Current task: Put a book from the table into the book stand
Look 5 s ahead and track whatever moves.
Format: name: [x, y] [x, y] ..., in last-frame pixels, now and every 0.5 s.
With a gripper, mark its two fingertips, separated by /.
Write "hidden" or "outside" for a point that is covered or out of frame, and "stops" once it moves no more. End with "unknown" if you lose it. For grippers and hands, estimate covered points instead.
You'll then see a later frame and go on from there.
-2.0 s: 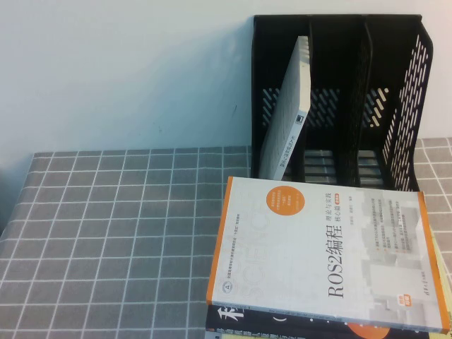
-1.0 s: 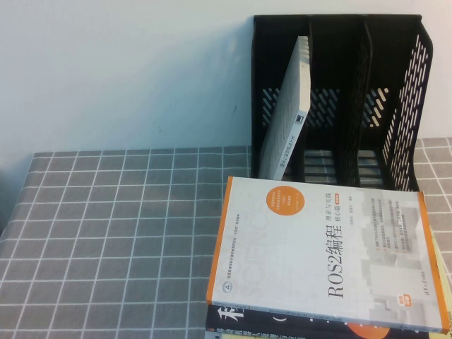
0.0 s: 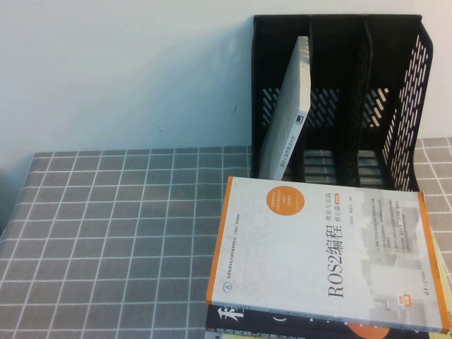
left gripper: outside outside outside outside outside outside outside [107, 249]/[110, 267] [111, 222]/[113, 235] [110, 216]/[112, 229] [110, 215]/[112, 227]
right gripper: outside outside outside outside outside outside outside outside [420, 229]/[420, 239] [399, 224]/[399, 234] [418, 224]/[422, 240]

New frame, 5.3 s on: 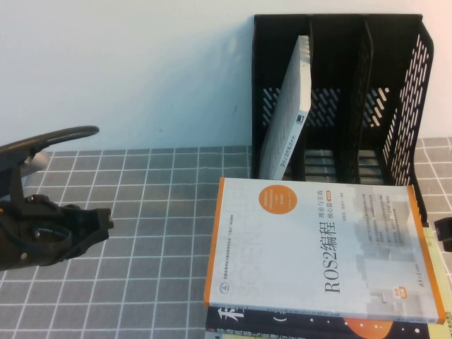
white and orange ROS2 book: [321, 248] [300, 246] [269, 244] [263, 244] [263, 244] [263, 244] [259, 230] [248, 193] [229, 80] [221, 8] [230, 25]
left gripper: [110, 213]/[112, 226] [115, 219]/[116, 232] [118, 224]/[119, 237] [129, 229]/[128, 243] [144, 224]/[138, 242] [160, 219]/[148, 240] [174, 201]/[159, 220] [186, 163]/[172, 173] outside outside outside
right gripper: [436, 225]/[444, 245] [399, 227]/[400, 244] [372, 232]/[373, 245] [379, 246]/[382, 258] [400, 257]/[404, 270] [421, 268]/[426, 282] [433, 273]/[438, 289] [433, 270]/[438, 287] [432, 262]/[436, 280] [430, 257]/[435, 275] [430, 257]/[435, 275]

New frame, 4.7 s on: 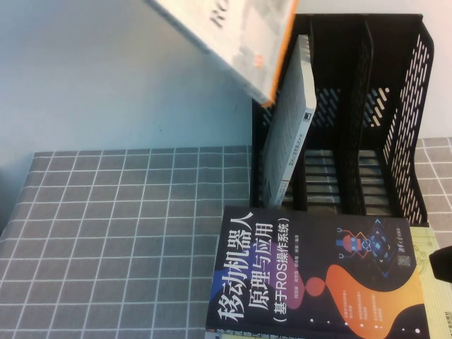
white and orange ROS2 book: [222, 4] [236, 39] [249, 74] [263, 101] [276, 115] [285, 123] stops
left gripper: outside outside outside [298, 34]/[282, 39] outside outside [33, 228]/[10, 333] [29, 247]/[4, 338] outside outside outside

